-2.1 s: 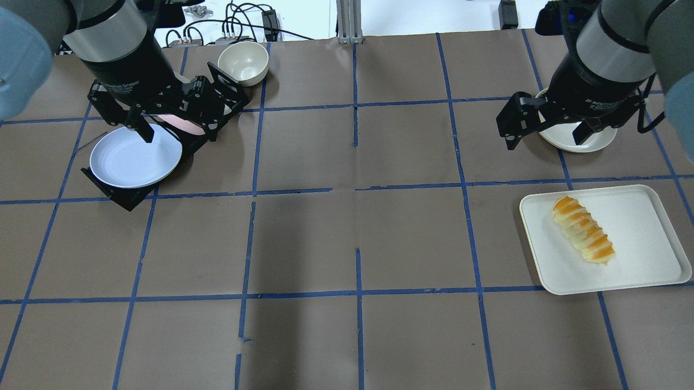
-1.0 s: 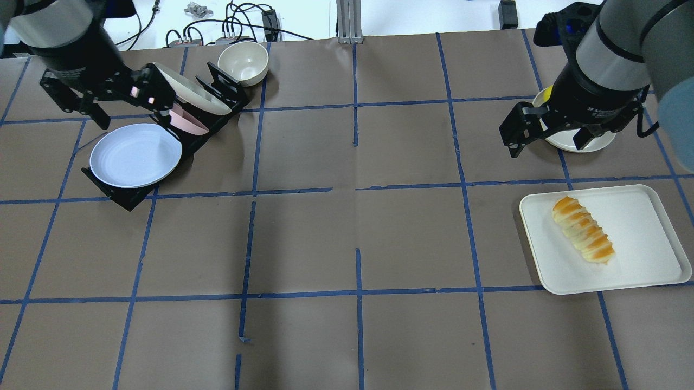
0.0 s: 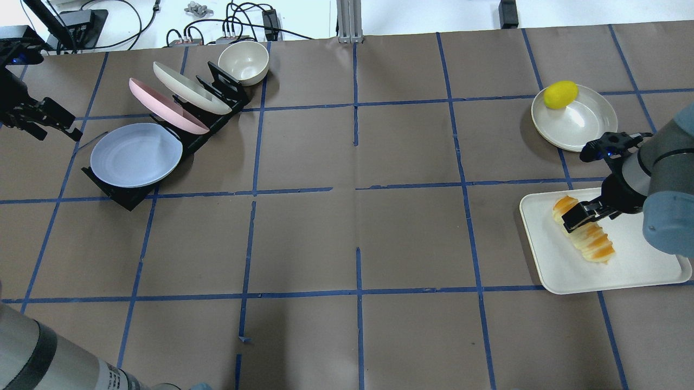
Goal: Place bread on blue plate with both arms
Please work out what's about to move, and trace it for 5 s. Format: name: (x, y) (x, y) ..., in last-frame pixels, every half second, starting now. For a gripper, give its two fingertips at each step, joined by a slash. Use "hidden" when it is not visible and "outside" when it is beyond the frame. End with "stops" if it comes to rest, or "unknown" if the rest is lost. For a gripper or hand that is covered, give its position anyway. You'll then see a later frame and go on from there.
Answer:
blue plate: (136, 156) (136, 156) (136, 156) (136, 156) (136, 158) (128, 155) (117, 154) (118, 155) (173, 157) (252, 161) (318, 171)
golden bread roll: (583, 230) (583, 230) (583, 230) (586, 229) (597, 223) (599, 195) (580, 178) (555, 179) (533, 188) (517, 196) (506, 203)
robot's left gripper: (42, 136)/(76, 137) (68, 140)/(96, 140) (85, 148)/(111, 147) (97, 152)/(119, 151) (108, 152)/(113, 151) (99, 143)/(101, 143) (85, 143)/(87, 142) (80, 143)/(82, 143) (134, 145)/(137, 145) (220, 144)/(223, 144) (279, 155)/(282, 155)
robot's right gripper: (568, 227)/(608, 215) (566, 221)/(603, 210) (561, 224)/(596, 214) (562, 226)/(594, 217) (583, 218)/(595, 215) (596, 185)/(603, 183) (570, 164)/(576, 162) (544, 165)/(550, 164) (515, 176)/(521, 175) (507, 181)/(513, 179) (496, 186)/(502, 185)

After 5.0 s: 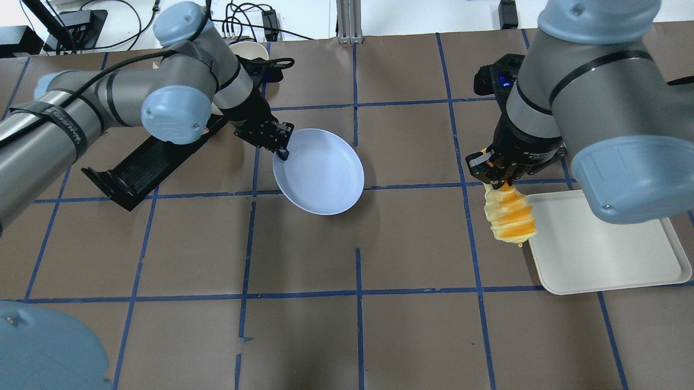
blue plate: (318, 171) (349, 176) (360, 182) stops
golden bread roll: (506, 203) (494, 207) (469, 206) (423, 202) (394, 182) (372, 171) (371, 176) stops
robot's left gripper: (278, 155)/(281, 155) (313, 161)/(316, 162) (314, 157)/(323, 158) (259, 137)/(297, 141) (199, 130)/(247, 135) (157, 122)/(207, 126) (155, 122)/(207, 122) (157, 124)/(209, 121) stops
robot's right gripper: (496, 186)/(502, 185) (486, 192)/(491, 191) (461, 192)/(466, 191) (415, 187)/(419, 186) (386, 166)/(390, 165) (365, 158)/(369, 157) (363, 166)/(367, 165) (356, 173)/(374, 167) (347, 169)/(383, 157) (358, 105)/(398, 88) (367, 52)/(411, 35)

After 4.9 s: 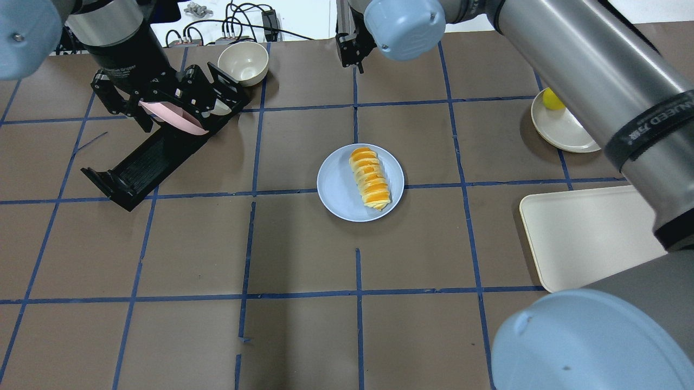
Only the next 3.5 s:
robot's right gripper: (363, 69)/(406, 52) (407, 29)/(454, 13) (465, 42)/(518, 27) (509, 117)/(568, 107) (517, 143)/(581, 136) (519, 147)/(584, 140) stops

